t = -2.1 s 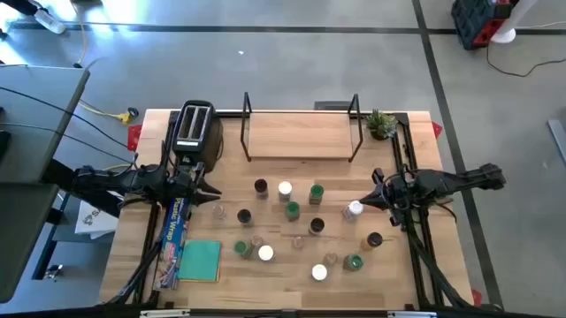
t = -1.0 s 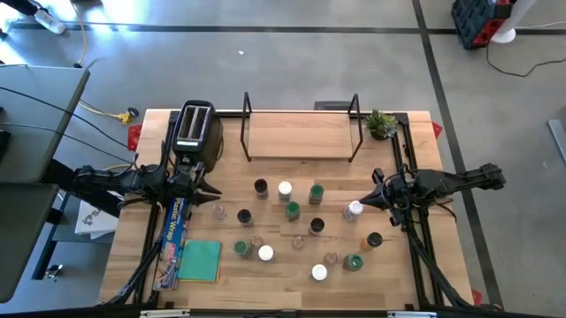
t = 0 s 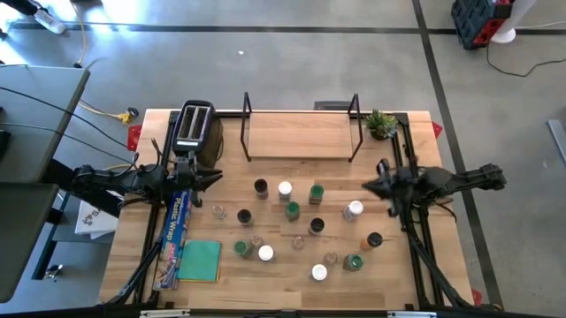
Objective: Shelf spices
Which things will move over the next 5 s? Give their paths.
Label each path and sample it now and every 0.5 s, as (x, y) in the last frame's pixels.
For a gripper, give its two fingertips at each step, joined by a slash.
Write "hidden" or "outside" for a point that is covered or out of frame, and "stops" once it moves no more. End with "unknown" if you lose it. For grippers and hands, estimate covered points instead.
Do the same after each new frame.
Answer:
black-capped red spice jar: (261, 188) (261, 188) (261, 188) (261, 188) (261, 188) (262, 186) (271, 171) (309, 116) (336, 104) (338, 112) (340, 113)
robot's left gripper: (222, 173)/(223, 176) (222, 173)/(223, 176) (218, 166)/(217, 169) (214, 168)/(212, 170) (214, 173)/(212, 174) (214, 173)/(212, 174) (214, 173)/(212, 174) (213, 161)/(212, 161) (212, 154)/(210, 155) (209, 150)/(207, 151) (209, 150)/(207, 151)
robot's right gripper: (364, 182)/(364, 182) (355, 158)/(355, 158) (306, 127)/(306, 127) (263, 168)/(265, 163) (258, 197)/(262, 178) (256, 196)/(261, 180) (263, 175)/(267, 167) (311, 109)/(316, 100) (327, 103)/(331, 95) (334, 112)/(337, 105) (333, 112)/(337, 105)

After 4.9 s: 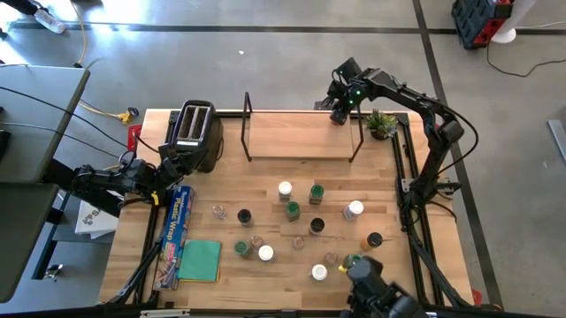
black-capped orange spice jar: (371, 241) (371, 241) (371, 241) (371, 241) (371, 241) (371, 241) (371, 241) hidden hidden (356, 197) (348, 170)
robot's right gripper: (332, 113)/(336, 106) (332, 113)/(338, 104) (335, 112)/(342, 103) (336, 103)/(343, 93) (335, 135)/(341, 121) (373, 234)/(373, 219) (375, 251)/(373, 232) (378, 252)/(377, 233) (372, 247)/(374, 236) (374, 235)/(376, 223) (330, 145)/(337, 137)

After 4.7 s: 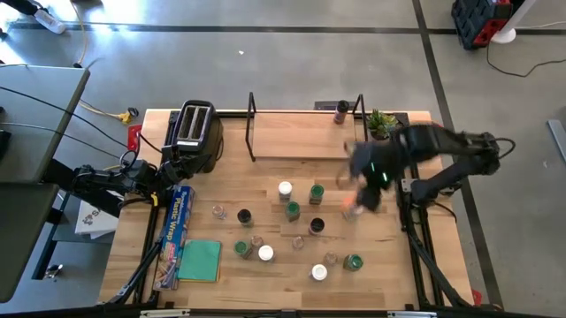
black-capped orange spice jar: (356, 197) (343, 152) (338, 126) (342, 126) stops
robot's right gripper: (356, 198)/(361, 189) (325, 132)/(332, 124) (338, 133)/(344, 125) (340, 130)/(346, 123) (338, 130)/(346, 120) (336, 118)/(344, 108) (346, 124)/(351, 117) (342, 127)/(344, 125) (336, 121)/(338, 119) (321, 144)/(322, 141) (333, 242)/(326, 229)

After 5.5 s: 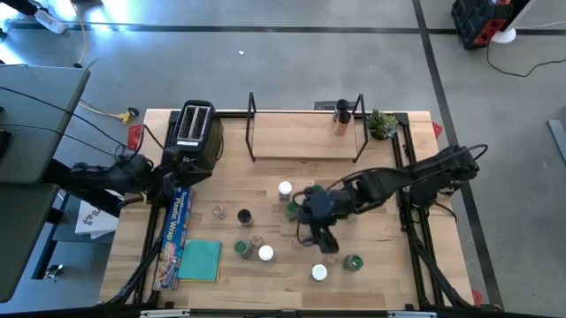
black-capped grey spice jar: (245, 217) (245, 217) (245, 217) (245, 217) (245, 217) (245, 217) (245, 217) (249, 211) (270, 184) (307, 146) (322, 140)
robot's left gripper: (212, 177)/(212, 178) (213, 190)/(213, 191) (218, 193)/(218, 193) (218, 193)/(218, 193) (223, 197)/(221, 207) (239, 200)/(233, 218) (251, 209)/(243, 226) (252, 212)/(248, 225) (269, 174)/(269, 185) (321, 130)/(324, 140) (327, 132)/(330, 143)
robot's right gripper: (302, 239)/(297, 219) (287, 202)/(290, 183) (289, 195)/(294, 176) (289, 195)/(294, 177) (290, 197)/(295, 179) (299, 197)/(303, 179) (303, 195)/(307, 176) (307, 192)/(312, 175) (336, 162)/(345, 147) (365, 158)/(377, 144) (376, 149)/(388, 136)

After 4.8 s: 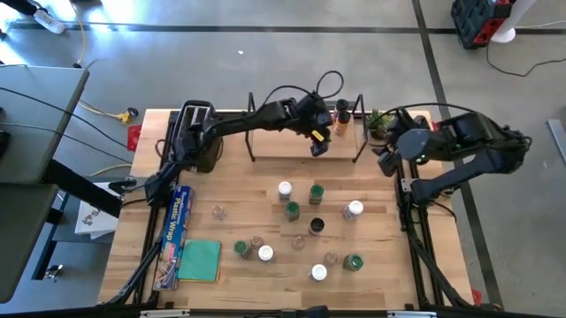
black-capped grey spice jar: (323, 139) (322, 140) (322, 140) (322, 140) (322, 140) (322, 140) (322, 140) (330, 140) (338, 139) (345, 138) (346, 137)
robot's left gripper: (327, 130)/(330, 141) (328, 133)/(331, 144) (324, 118)/(328, 133) (277, 96)/(286, 111) (239, 107)/(250, 121) (235, 127)/(245, 138) (240, 123)/(251, 134) stops
robot's right gripper: (374, 150)/(386, 137) (376, 149)/(388, 136) (374, 150)/(386, 137) (332, 147)/(337, 132) (310, 128)/(316, 116) (319, 139)/(322, 125) (321, 144)/(322, 129) (323, 144)/(325, 135) (345, 136)/(349, 128) stops

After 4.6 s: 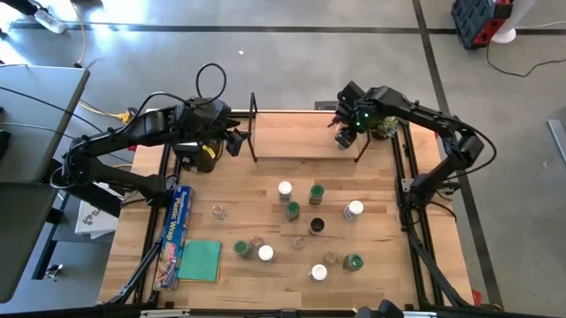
robot's left gripper: (240, 123)/(251, 134) (240, 124)/(251, 134) (241, 124)/(251, 134) (241, 124)/(251, 135) (241, 124)/(251, 135) (241, 124)/(251, 135) (241, 124)/(251, 135) (241, 124)/(251, 135) (241, 124)/(251, 135) (241, 125)/(251, 135) (242, 138)/(249, 150)
robot's right gripper: (343, 138)/(349, 132) (343, 137)/(351, 128) (343, 130)/(351, 122) (348, 114)/(351, 112) (345, 114)/(347, 114) (350, 110)/(352, 109) (351, 134)/(351, 133) (347, 134)/(348, 133) (347, 132)/(348, 131) (340, 120)/(341, 119) (330, 198)/(328, 194)

